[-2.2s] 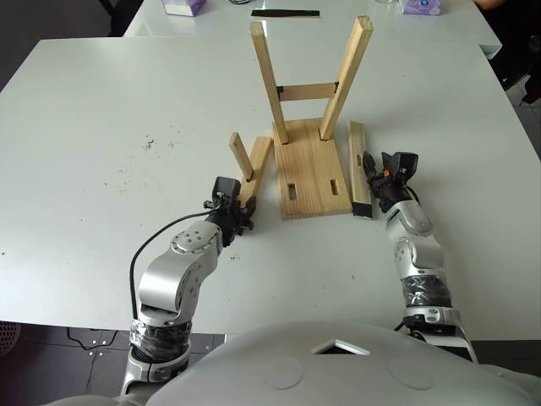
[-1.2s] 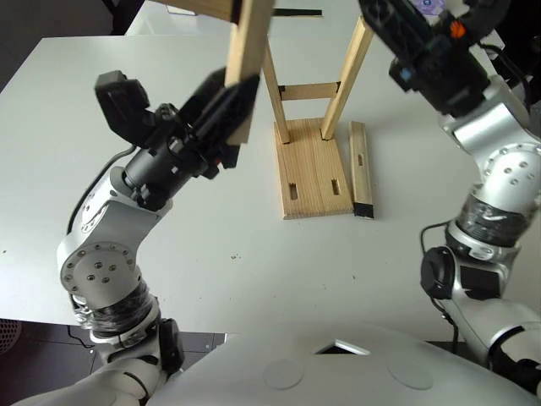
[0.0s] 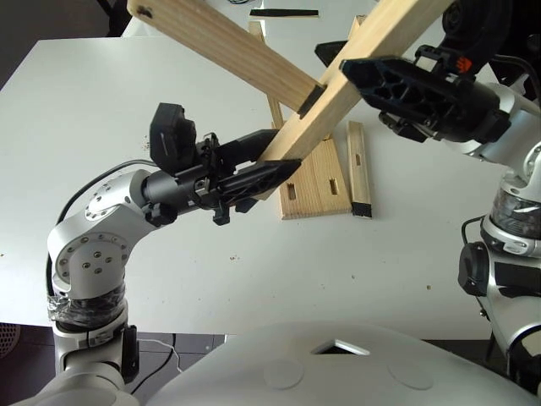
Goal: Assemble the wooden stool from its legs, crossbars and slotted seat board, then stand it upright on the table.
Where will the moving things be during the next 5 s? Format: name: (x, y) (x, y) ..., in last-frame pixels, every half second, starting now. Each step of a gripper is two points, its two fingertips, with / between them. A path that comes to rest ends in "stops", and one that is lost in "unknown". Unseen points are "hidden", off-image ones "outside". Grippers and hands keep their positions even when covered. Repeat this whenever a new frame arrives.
wooden leg with crossbar: (318, 69) (326, 76) (338, 70) (349, 78) (355, 116) (361, 132) (360, 138) (351, 145) (340, 152) stops
left gripper: (281, 131)/(302, 162) (287, 136)/(307, 168) (279, 141)/(296, 168) (227, 126)/(243, 133) (164, 97)/(180, 85) (146, 91)/(162, 77) (151, 92)/(168, 78) (160, 89)/(177, 77) (168, 86)/(187, 75) (179, 82)/(198, 71) (145, 102)/(163, 91)
right gripper: (340, 65)/(315, 48) (329, 79)/(314, 60) (333, 77)/(326, 59) (339, 85)/(341, 66) (342, 130)/(344, 107) (349, 146)/(348, 124) (349, 152)/(346, 129) (340, 159)/(339, 135) (329, 167)/(331, 143) (331, 176)/(334, 151) (348, 181)/(362, 153)

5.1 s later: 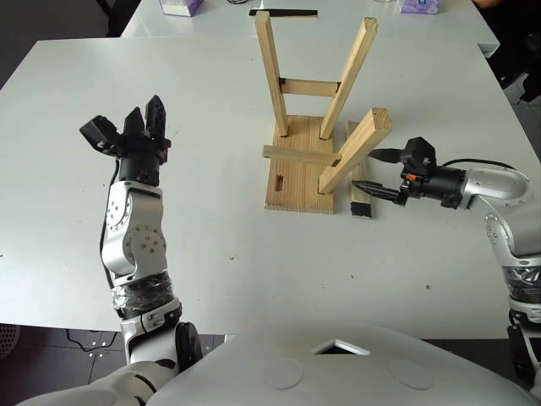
single slotted wooden leg: (359, 169) (359, 169) (359, 169) (362, 171) (408, 92) (392, 21) (342, 30) (289, 58) (285, 58) (206, 44) (175, 84)
left gripper: (138, 107)/(156, 95) (136, 113)/(154, 100) (134, 120)/(151, 105) (136, 123)/(154, 108) (126, 67)/(142, 49) outside outside (286, 0)/(326, 0) (287, 0)/(323, 0) (199, 0)/(229, 0) (184, 55)/(204, 66)
right gripper: (352, 182)/(368, 153) (349, 180)/(367, 159) (346, 178)/(367, 165) (355, 182)/(372, 174) (396, 107)/(414, 112) (369, 18)/(392, 19) (345, 50)/(362, 32) (326, 113)/(333, 72) (328, 122)/(334, 78) (356, 43)/(372, 27) (363, 18)/(389, 3)

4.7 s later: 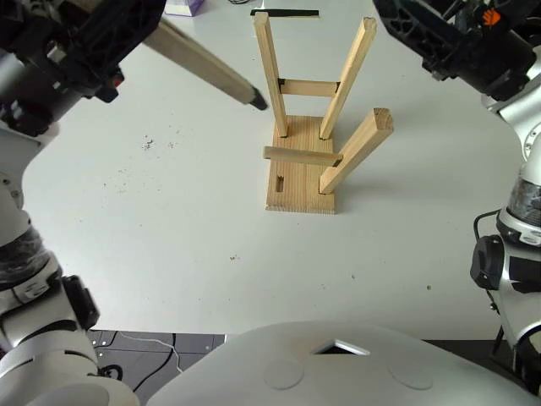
slotted wooden seat board with two legs: (303, 124) (303, 124) (303, 124) (304, 124) (307, 122) (309, 121) (312, 119) (298, 131) (300, 127) (298, 133) (289, 127)
wooden leg with crossbar: (341, 151) (341, 151) (341, 151) (340, 151) (337, 150) (335, 149) (329, 147) (353, 149) (346, 152) (359, 152) (345, 143)
single slotted wooden leg: (158, 36) (186, 116) (219, 133) (231, 150) (235, 154) (239, 158) (237, 156) (253, 182) (243, 171) (255, 178) (244, 169)
left gripper: (148, 0)/(176, 0) (208, 91)/(222, 110) (240, 108)/(253, 128) (252, 127)/(263, 150) (258, 133)/(269, 157) (264, 139)/(275, 165) (259, 134)/(270, 160) (279, 161)/(289, 188) (268, 151)/(279, 176) (279, 156)/(290, 182) (268, 147)/(280, 172)
right gripper: (370, 0)/(402, 0) (358, 30)/(380, 5) (341, 54)/(363, 29) (342, 59)/(363, 33) (343, 68)/(364, 41) (344, 77)/(364, 50) (340, 83)/(359, 56) (341, 82)/(361, 56) (343, 82)/(363, 56) (342, 85)/(361, 59) (341, 85)/(361, 60)

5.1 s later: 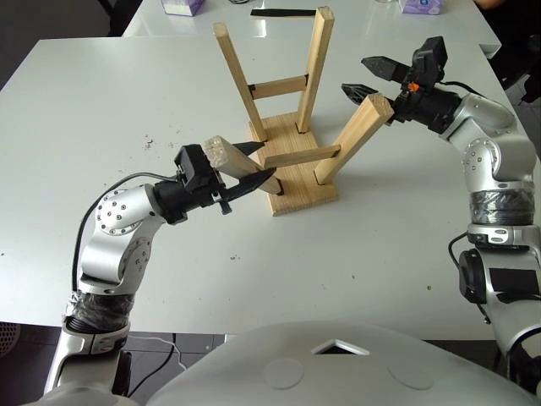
slotted wooden seat board with two legs: (287, 125) (284, 126) (279, 127) (275, 127) (263, 125) (258, 125) (261, 126) (268, 125) (279, 122) (283, 121) (283, 119)
wooden leg with crossbar: (341, 140) (340, 139) (335, 139) (327, 142) (317, 129) (314, 124) (316, 124) (322, 128) (328, 137) stops
single slotted wooden leg: (241, 166) (235, 165) (234, 161) (237, 156) (237, 155) (238, 156) (236, 159) (241, 156) (245, 151) (242, 147) (244, 145)
left gripper: (265, 144)/(276, 168) (255, 141)/(267, 164) (255, 140)/(266, 163) (262, 140)/(270, 164) (257, 134)/(270, 155) (255, 134)/(270, 154) (254, 137)/(268, 157) (262, 137)/(273, 158) (270, 135)/(277, 159) (256, 133)/(263, 153) (228, 130)/(239, 139)
right gripper: (341, 85)/(361, 60) (340, 84)/(360, 58) (353, 52)/(372, 35) (376, 0)/(393, 0) (290, 76)/(295, 68) (270, 107)/(274, 103) (268, 114)/(270, 110) (313, 87)/(318, 85) (359, 43)/(366, 42) (342, 110)/(346, 106) (349, 116)/(353, 111)

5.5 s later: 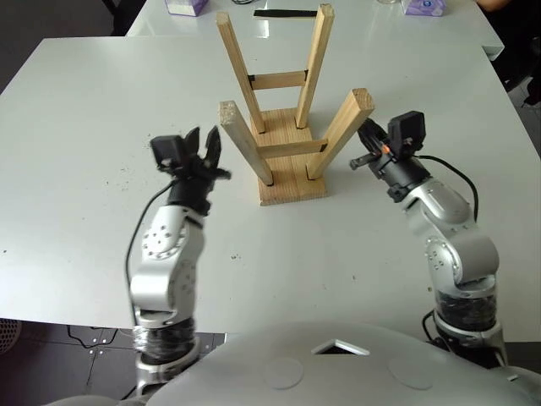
slotted wooden seat board with two legs: (284, 118) (282, 119) (284, 119) (290, 119) (289, 119) (290, 119) (292, 119) (293, 118) (292, 124) (286, 150) (286, 161)
wooden leg with crossbar: (328, 135) (324, 137) (325, 138) (334, 138) (335, 137) (337, 138) (337, 139) (335, 141) (316, 155) (253, 197) (227, 195)
single slotted wooden leg: (245, 142) (241, 142) (243, 142) (251, 142) (253, 146) (255, 149) (254, 147) (251, 144) (234, 145) (186, 147) (183, 137)
left gripper: (199, 127)/(216, 125) (176, 127)/(185, 126) (186, 128)/(191, 128) (237, 115)/(244, 115) (260, 33)/(268, 33) (274, 35)/(280, 35) (248, 62)/(253, 63) (176, 106)/(180, 109) (260, 191)/(262, 194) (241, 197)/(243, 200) (197, 195)/(200, 199)
right gripper: (355, 121)/(359, 117) (401, 101)/(406, 99) (407, 102)/(413, 100) (365, 111)/(370, 108) (374, 32)/(379, 31) (355, 30)/(358, 27) (341, 59)/(344, 54) (367, 91)/(369, 86) (313, 156)/(314, 153) (292, 199)/(292, 195) (352, 186)/(353, 183)

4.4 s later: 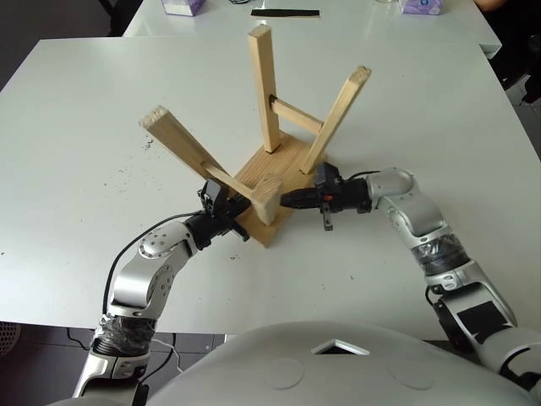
slotted wooden seat board with two legs: (286, 148) (286, 159) (286, 161) (288, 159) (295, 158) (293, 163) (293, 167) (293, 167) (294, 166) (295, 185) (298, 193)
wooden leg with crossbar: (258, 197) (232, 196) (227, 195) (231, 192) (232, 186) (229, 191) (228, 194) (229, 194) (230, 193) (221, 194) (226, 169)
single slotted wooden leg: (187, 149) (183, 139) (183, 137) (186, 134) (202, 123) (220, 123) (234, 122) (235, 122) (236, 121) (236, 140) (243, 154)
left gripper: (250, 197)/(252, 200) (206, 196)/(208, 199) (215, 233)/(217, 237) (233, 239)/(235, 242) (235, 230)/(237, 234) (231, 230)/(233, 234) (228, 229)/(230, 234) (229, 226)/(230, 231) (229, 223)/(231, 228) (224, 248)/(225, 252) (218, 252)/(219, 256)
right gripper: (280, 202)/(280, 198) (340, 189)/(340, 185) (346, 173)/(346, 170) (336, 175)/(336, 171) (342, 184)/(342, 180) (350, 209)/(350, 205) (356, 229)/(356, 225) (356, 226)/(356, 222) (357, 223)/(357, 220) (369, 246)/(369, 241) (382, 251)/(382, 246)

